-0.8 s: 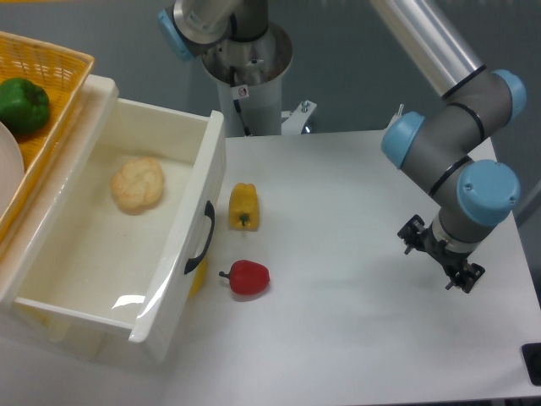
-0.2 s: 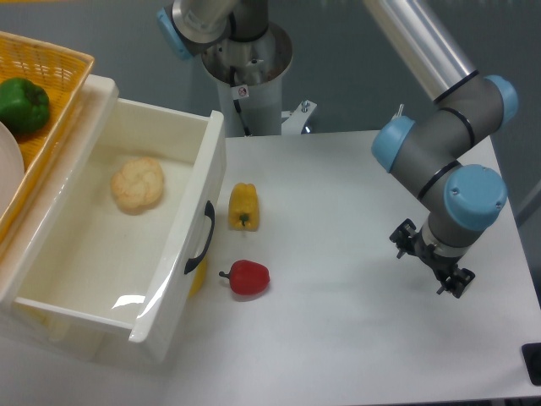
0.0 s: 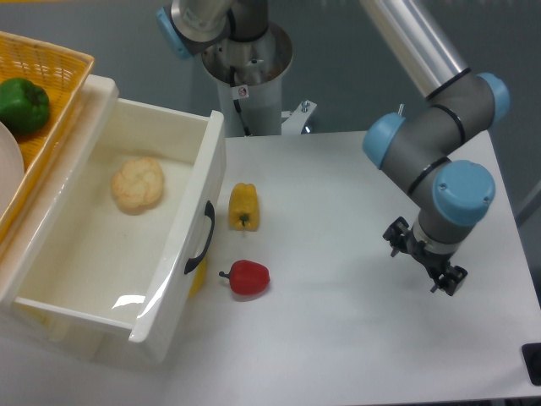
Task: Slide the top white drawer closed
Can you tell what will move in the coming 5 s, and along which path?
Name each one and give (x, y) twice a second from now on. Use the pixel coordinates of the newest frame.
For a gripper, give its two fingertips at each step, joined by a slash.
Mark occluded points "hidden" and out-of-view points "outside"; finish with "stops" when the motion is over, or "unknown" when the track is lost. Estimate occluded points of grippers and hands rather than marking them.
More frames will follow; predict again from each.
white drawer with black handle: (123, 223) (123, 223) (123, 223) (123, 223) (123, 223) (123, 223) (123, 223) (123, 223) (119, 221) (109, 219) (93, 215)
round bread roll: (137, 184) (137, 184) (137, 184) (137, 184) (137, 184) (137, 184) (137, 184) (137, 184) (133, 182) (124, 179) (109, 175)
gripper: (434, 287)/(397, 255) (423, 274)/(385, 244) (390, 279)/(348, 259) (338, 285)/(311, 277) (271, 283)/(256, 278) (244, 265)/(244, 265) (228, 259)/(228, 259) (212, 254)/(212, 254) (205, 248)/(205, 248) (195, 244)/(195, 244) (180, 239)/(180, 239)

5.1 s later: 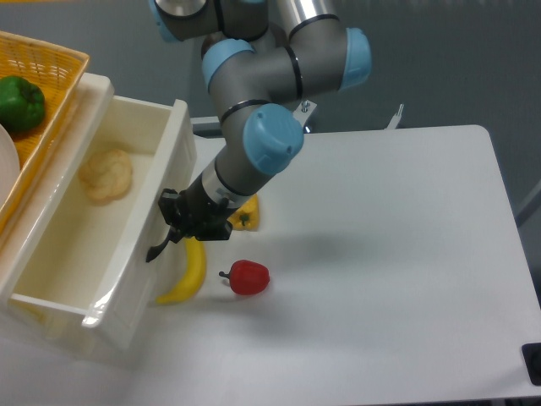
white drawer with black handle: (89, 214) (73, 211) (57, 207) (43, 205) (32, 202) (27, 201) stops
round bread roll: (105, 174) (90, 171) (76, 168) (68, 167) hidden hidden hidden hidden hidden hidden hidden
gripper: (175, 238)/(175, 238) (155, 233)/(155, 233) (140, 231)/(140, 231) (122, 227)/(122, 227) (112, 225)/(111, 225) (108, 225)/(105, 223) (159, 239)/(142, 231) (248, 258)/(224, 252) (343, 275)/(306, 272) (398, 281)/(351, 272) (459, 272)/(416, 249)

